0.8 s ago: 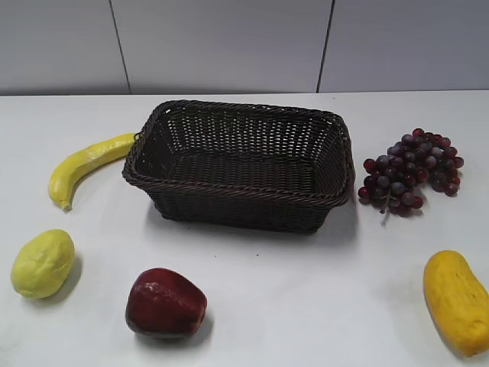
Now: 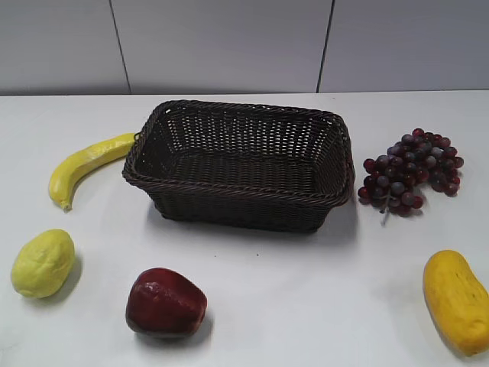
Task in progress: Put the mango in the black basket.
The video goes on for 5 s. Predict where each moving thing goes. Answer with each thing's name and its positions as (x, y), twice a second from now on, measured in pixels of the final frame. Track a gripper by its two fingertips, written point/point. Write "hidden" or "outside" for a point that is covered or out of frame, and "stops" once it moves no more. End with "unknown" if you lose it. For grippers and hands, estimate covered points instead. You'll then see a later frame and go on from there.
orange-yellow mango: (458, 303) (458, 303) (458, 303) (458, 303) (454, 264) (449, 215) (407, 120) (323, 103) (274, 160) (262, 170) (258, 165)
black robot gripper: outside outside outside (448, 308)/(487, 307) (438, 269)/(487, 269) (427, 219)/(487, 221) (381, 126)/(447, 127) (302, 111)/(357, 105) (272, 141)/(319, 133) (325, 74)/(378, 60) (436, 23)/(485, 2)

